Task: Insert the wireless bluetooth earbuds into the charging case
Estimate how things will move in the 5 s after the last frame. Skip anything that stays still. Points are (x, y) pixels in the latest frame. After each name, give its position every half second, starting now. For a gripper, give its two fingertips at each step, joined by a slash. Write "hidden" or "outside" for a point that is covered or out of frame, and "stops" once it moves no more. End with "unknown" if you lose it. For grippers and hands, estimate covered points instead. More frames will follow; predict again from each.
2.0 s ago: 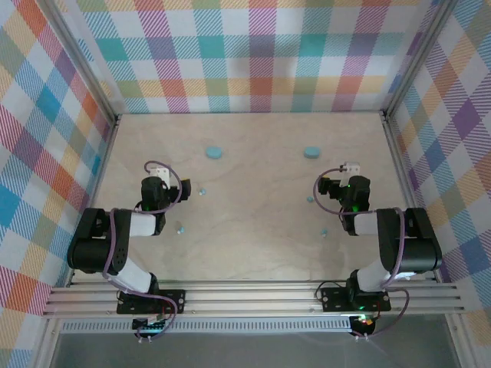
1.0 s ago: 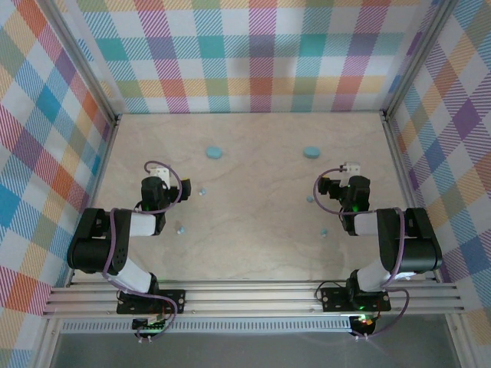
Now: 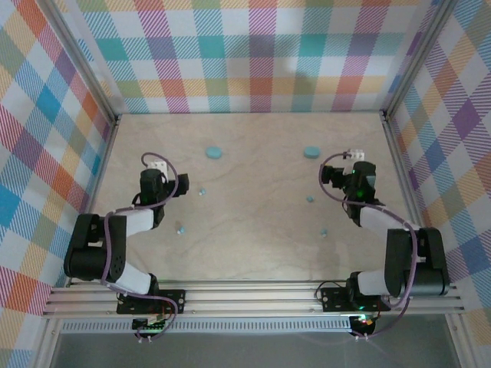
light blue charging case: (213, 153) (213, 153) (213, 153) (216, 156) (228, 172) (234, 182) stops
robot's left gripper: (156, 177)/(182, 176) (168, 141)/(188, 136) (199, 140)/(210, 136) (210, 150)/(219, 147) (226, 167)/(233, 165) (213, 158)/(225, 155) (186, 179)/(198, 174) (187, 186)/(199, 181) (187, 186)/(199, 181) (186, 186)/(198, 182) (195, 181)/(207, 180)
robot's right gripper: (326, 165)/(352, 166) (290, 142)/(311, 142) (262, 157)/(278, 157) (263, 162)/(275, 162) (258, 173)/(268, 171) (243, 176)/(253, 164) (237, 195)/(239, 179) (238, 191)/(239, 175) (236, 191)/(238, 177) (234, 191)/(235, 183) (237, 193)/(238, 185)

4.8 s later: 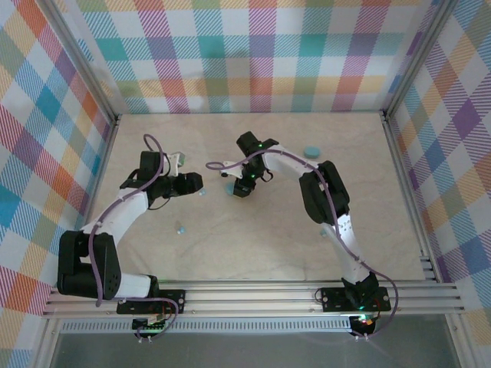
light blue charging case: (233, 188) (235, 180) (242, 185) (248, 189) (247, 189) (245, 188) (245, 188) (245, 188) (245, 189) (245, 189) (243, 192)
robot's left gripper: (189, 185)/(201, 182) (206, 169)/(216, 178) (219, 175)/(224, 193) (236, 178)/(241, 197) (239, 182)/(244, 200) (242, 184)/(245, 199) (243, 187)/(246, 197) (244, 190)/(245, 197) stops
robot's right gripper: (235, 194)/(236, 187) (238, 187)/(239, 179) (249, 192)/(250, 183) (252, 196)/(252, 185) (251, 197)/(251, 186) (250, 198)/(250, 187) (249, 197)/(249, 186) (248, 199)/(248, 181) (249, 198)/(250, 179) (250, 197)/(251, 177) (250, 194)/(252, 174)

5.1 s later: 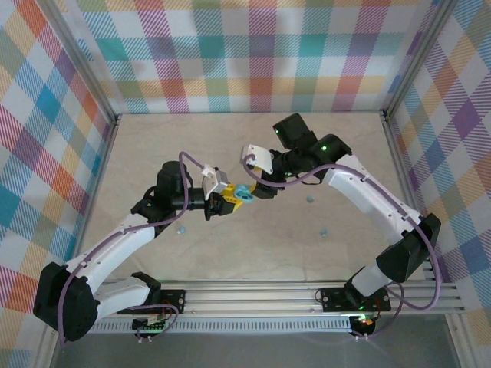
light blue charging case: (243, 193) (245, 194) (246, 191) (247, 188) (248, 180) (247, 177) (245, 173) (240, 179) stops
robot's left gripper: (240, 194)/(242, 201) (240, 196)/(242, 203) (240, 193)/(243, 199) (243, 189)/(245, 194) (242, 181)/(245, 186) (243, 182)/(246, 187) (241, 178)/(245, 183) (235, 184)/(239, 189) stops
robot's right gripper: (251, 189)/(254, 170) (251, 179)/(256, 160) (263, 156)/(274, 142) (249, 195)/(257, 175) (252, 181)/(260, 163) (256, 169)/(266, 152) (257, 167)/(269, 151) (290, 158)/(307, 153) (298, 190)/(306, 186) (304, 197)/(311, 191) (305, 201)/(312, 195)

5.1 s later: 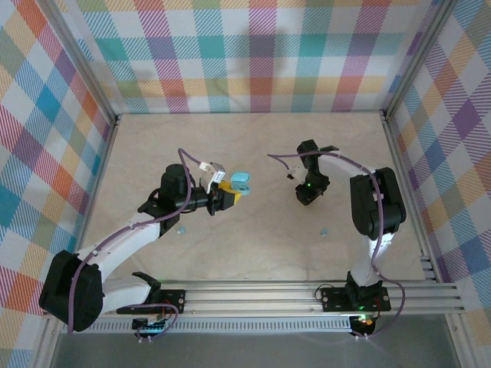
robot's right gripper: (305, 201)/(312, 196) (308, 201)/(312, 198) (303, 193)/(306, 191) (294, 183)/(297, 182) (265, 176)/(267, 175) (254, 180)/(257, 179) (252, 183)/(254, 182) (247, 181)/(249, 180) (247, 185)/(249, 183) stops

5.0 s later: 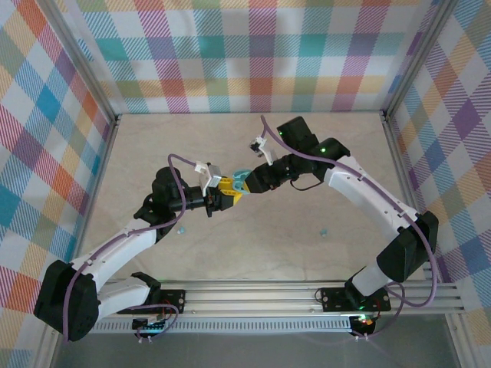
light blue charging case: (242, 182) (242, 181) (240, 182) (229, 184) (210, 192) (203, 191) (201, 194) (198, 196) (195, 199) stops
light blue earbud: (242, 186) (241, 185) (237, 186) (226, 188) (208, 196) (201, 195) (199, 198) (197, 201) (193, 204) stops
robot's left gripper: (238, 186)/(240, 193) (238, 186)/(240, 192) (236, 186)/(239, 193) (225, 189)/(229, 195) (207, 198)/(212, 202) (200, 198)/(206, 202) (198, 200)/(204, 204) (195, 204)/(201, 207) (192, 207)/(198, 210) stops
robot's right gripper: (245, 187)/(251, 183) (245, 185)/(252, 181) (247, 177)/(254, 173) (243, 164)/(252, 160) (220, 154)/(229, 154) (217, 165)/(223, 167) (211, 176)/(218, 177) (206, 177)/(213, 178) (201, 183)/(208, 184) (201, 191)/(208, 191) (203, 191)/(206, 190)

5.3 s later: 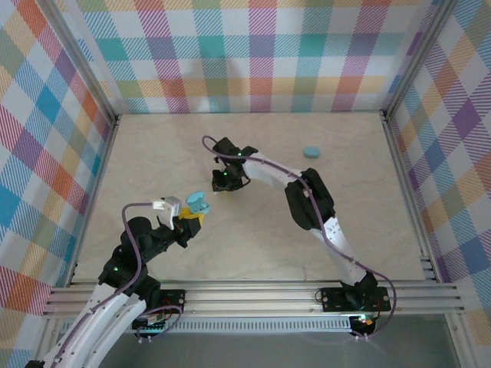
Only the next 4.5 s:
light blue charging case: (197, 203) (212, 197) (222, 186) (225, 181) (228, 177) (230, 175) stops
light blue earbud: (196, 208) (209, 201) (219, 190) (222, 186) (225, 181) (227, 179) (229, 179) (230, 180) hidden hidden
light blue earbud: (216, 192) hidden hidden hidden hidden (241, 182) (236, 182) hidden hidden hidden
robot's left gripper: (195, 211)/(201, 214) (208, 204)/(213, 208) (218, 191)/(222, 197) (221, 185)/(225, 191) (223, 184)/(228, 190) (226, 179)/(231, 185) (228, 180)/(233, 186) stops
robot's right gripper: (217, 189)/(220, 189) (249, 187)/(252, 187) (260, 182)/(264, 182) (266, 183)/(270, 182) (252, 182)/(256, 181) (242, 175)/(247, 175) (234, 176)/(238, 175) (232, 177)/(237, 176) (230, 179)/(236, 177) (228, 180)/(236, 178)

